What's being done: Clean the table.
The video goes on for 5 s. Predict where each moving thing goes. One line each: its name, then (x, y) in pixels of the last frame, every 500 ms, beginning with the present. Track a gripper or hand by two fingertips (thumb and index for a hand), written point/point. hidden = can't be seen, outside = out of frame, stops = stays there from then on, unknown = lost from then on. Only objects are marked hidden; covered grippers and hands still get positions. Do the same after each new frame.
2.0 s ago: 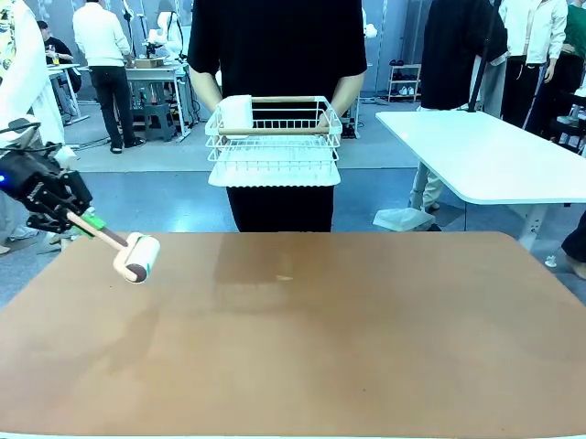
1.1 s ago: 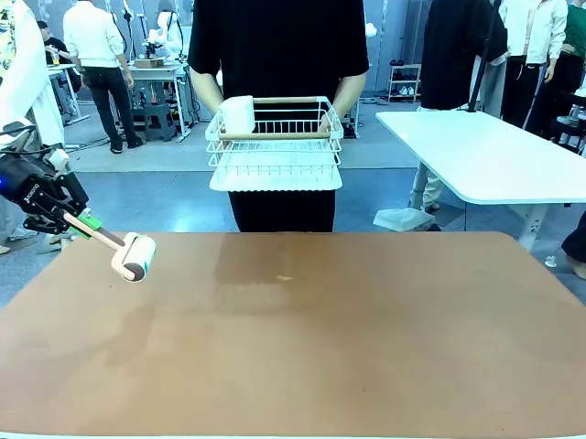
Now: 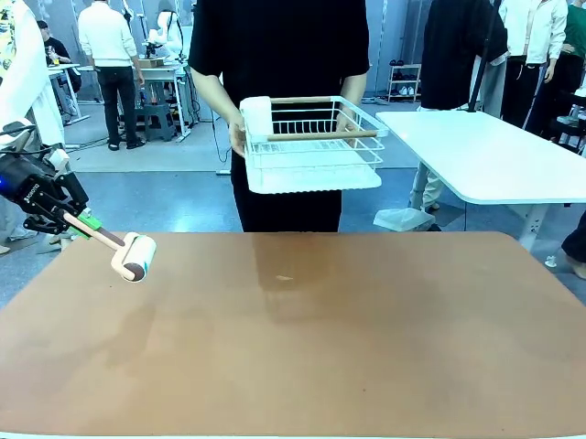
white wire dish rack: (311, 147) (306, 174) (297, 207) (280, 254) (279, 275) stops
human hand on the left: (246, 129)/(247, 152) (243, 145)/(239, 165) (234, 165)/(226, 183) (213, 199)/(203, 219) (210, 218)/(202, 238) (213, 214)/(206, 229) (226, 203)/(220, 215) (240, 198)/(234, 210) (238, 198)/(231, 209) (222, 202)/(218, 213) (207, 206)/(206, 216)
human hand on the right: (339, 132)/(353, 146) (344, 156)/(358, 166) (344, 183)/(359, 190) (333, 219)/(352, 226) (340, 235)/(357, 244) (350, 226)/(358, 239) (362, 214)/(364, 224) (367, 219)/(369, 228) (361, 217)/(363, 225) (330, 218)/(333, 227) (309, 219)/(315, 230)

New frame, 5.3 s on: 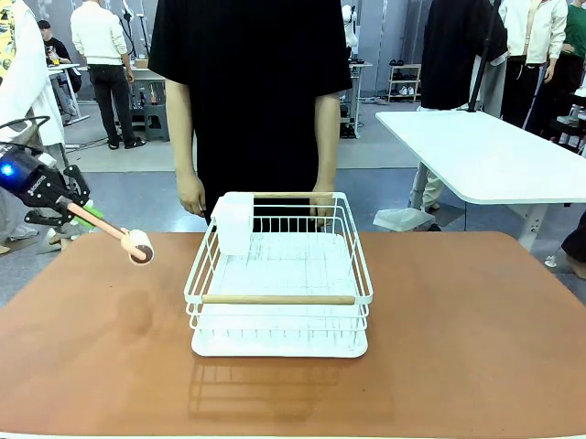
pink-handled lint roller: (120, 236) (126, 221) (124, 229) (121, 243) (118, 255) (118, 264) (119, 270) stops
human hand on the left: (203, 208)/(202, 217) (224, 204)/(219, 215) (233, 202)/(227, 214) (239, 201)/(233, 213) (244, 200)/(237, 212) (240, 200)/(234, 212) (238, 200)/(230, 212) (235, 201)/(228, 213) (231, 201)/(223, 212) (228, 202)/(221, 214) (225, 204)/(219, 216)
human hand on the right: (312, 217)/(319, 228) (330, 211)/(333, 222) (338, 210)/(341, 222) (344, 211)/(348, 222) (348, 211)/(353, 222) (344, 207)/(348, 219) (340, 207)/(344, 218) (334, 206)/(339, 218) (328, 209)/(334, 220) (325, 211)/(331, 222) (322, 211)/(328, 222)
robot's left gripper: (101, 220)/(94, 228) (107, 200)/(102, 207) (114, 216)/(110, 223) (109, 233)/(106, 240) (113, 230)/(100, 258) (93, 244)/(68, 274) (71, 225)/(31, 257) stops

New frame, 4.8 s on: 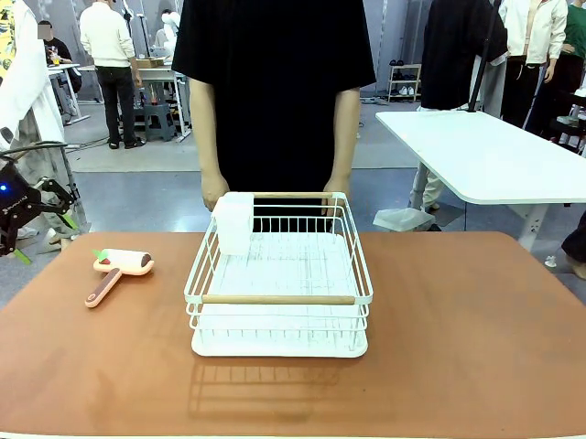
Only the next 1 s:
human hand on the left: (226, 203)/(220, 215) (223, 205)/(217, 217) (215, 209)/(211, 221)
human hand on the right: (323, 212)/(329, 223) (321, 210)/(327, 221) (314, 209)/(319, 217)

